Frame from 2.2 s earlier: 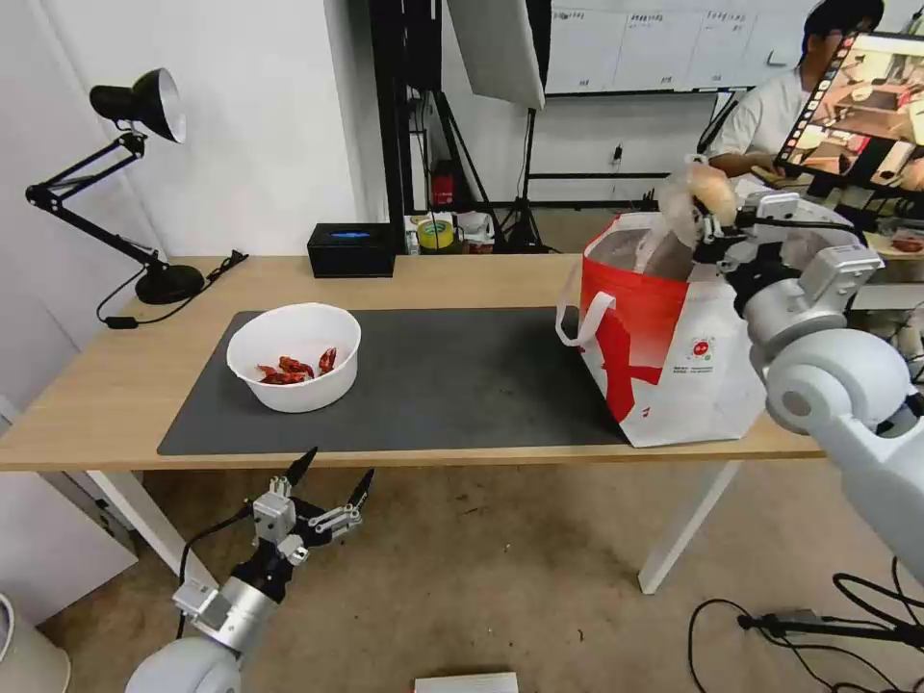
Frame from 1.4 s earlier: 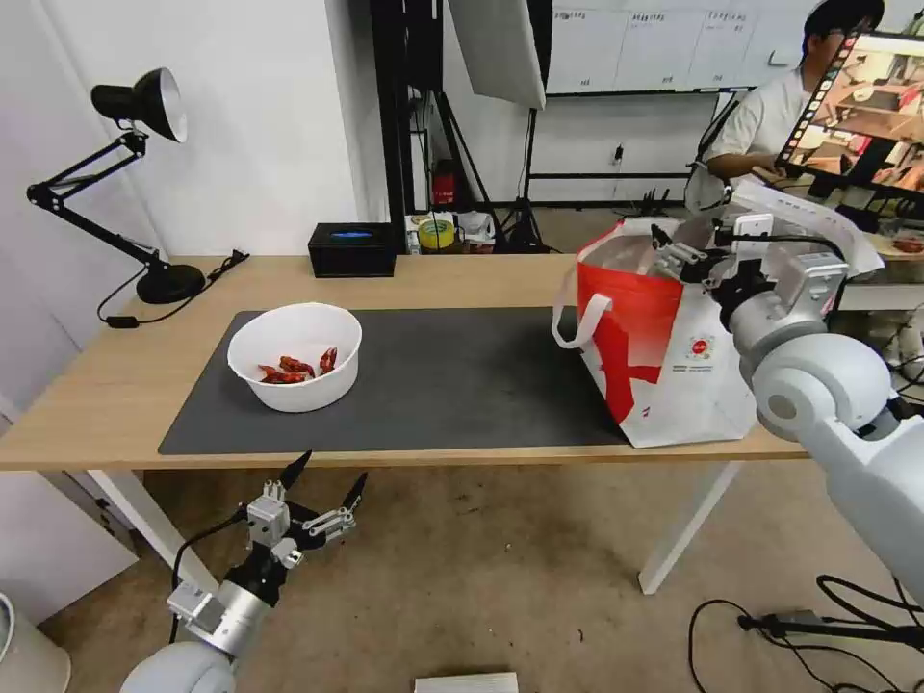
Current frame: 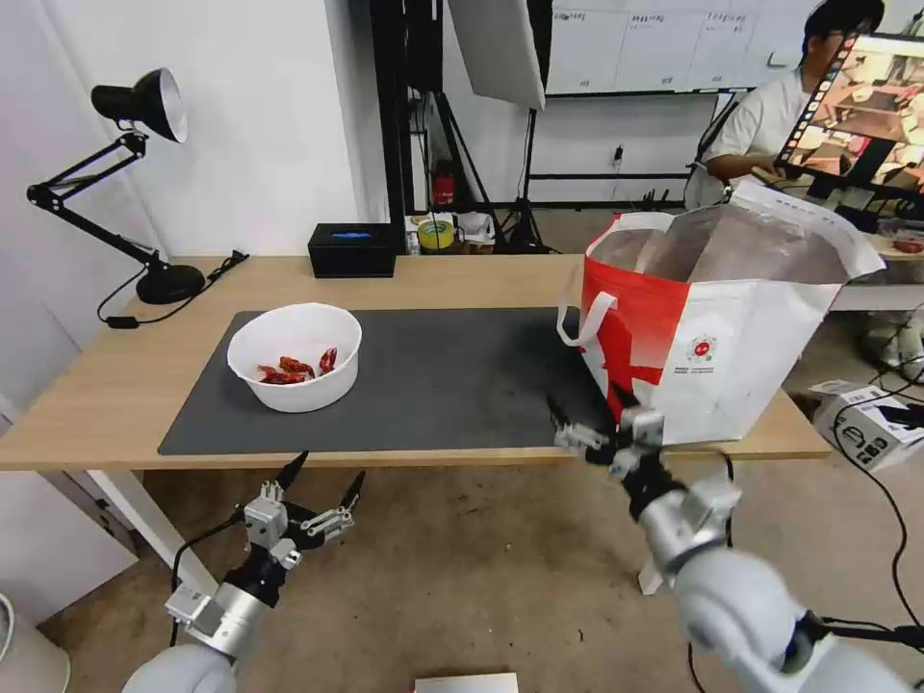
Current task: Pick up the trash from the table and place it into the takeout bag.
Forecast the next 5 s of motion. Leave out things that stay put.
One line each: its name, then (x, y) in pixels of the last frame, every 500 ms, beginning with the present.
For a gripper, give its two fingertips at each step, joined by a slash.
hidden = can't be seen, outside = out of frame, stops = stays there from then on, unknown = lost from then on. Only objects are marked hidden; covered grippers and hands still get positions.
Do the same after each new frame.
robot's left gripper: (305, 455)/(363, 475) (302, 461)/(361, 481) (302, 461)/(361, 481) (259, 394)/(319, 407) (219, 326)/(281, 326) (182, 349)/(242, 345) (187, 361)/(244, 355) (196, 356)/(252, 349) (204, 353)/(259, 347) (216, 357)/(263, 350) (235, 356)/(254, 354)
robot's right gripper: (613, 393)/(550, 405) (627, 462)/(561, 469) (625, 477)/(559, 482) stops

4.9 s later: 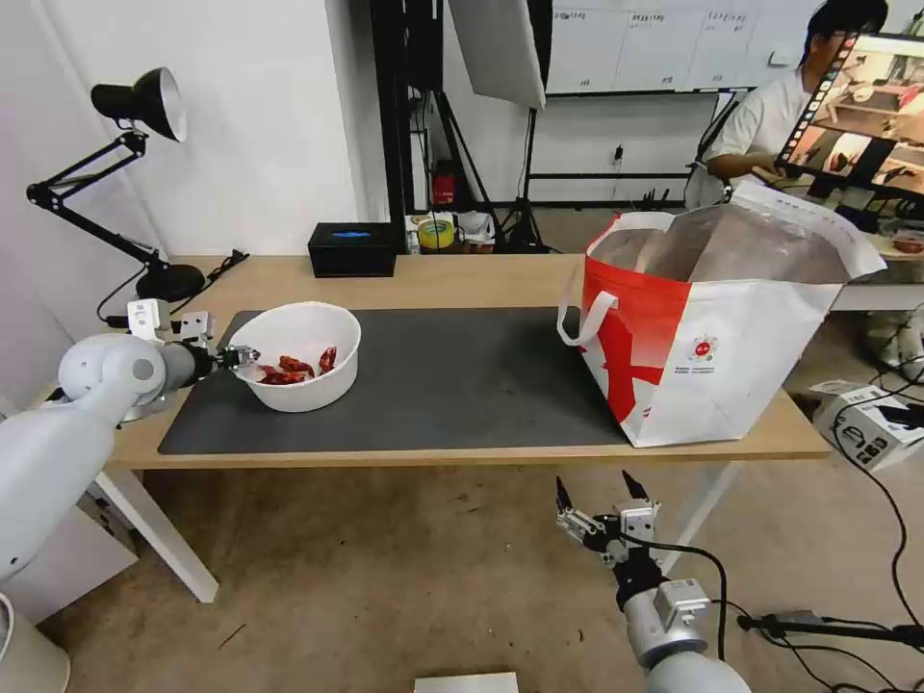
white bowl with red crayfish shells: (294, 355) (298, 343) (319, 299) (397, 218) (533, 168) (618, 166) (669, 175) (682, 185) (688, 207) (694, 262) (677, 303)
robot's left gripper: (233, 356)/(257, 353) (251, 353)/(251, 353) (263, 277)/(263, 277) (352, 196)/(352, 196) (483, 137)/(484, 137) (548, 150)/(548, 150) (600, 160)/(600, 160) (609, 163)/(609, 163) (618, 179)/(618, 179) (640, 242)/(642, 242) (635, 237)/(675, 243)

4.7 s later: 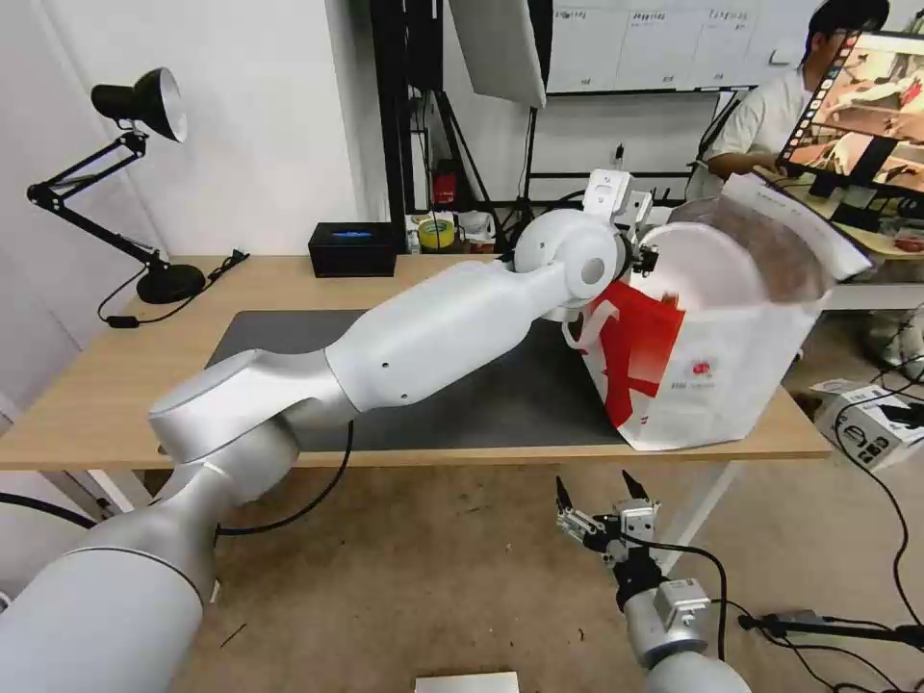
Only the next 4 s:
white bowl with red crayfish shells: (693, 290) (667, 312) hidden hidden hidden hidden hidden hidden hidden
robot's left gripper: (637, 251)/(654, 255) (634, 190)/(694, 192) (485, 176)/(547, 178) (323, 257)/(381, 260) (250, 334)/(311, 334) (215, 404)/(278, 400) (181, 463)/(246, 456) (187, 476)/(252, 470) (188, 475)/(252, 470)

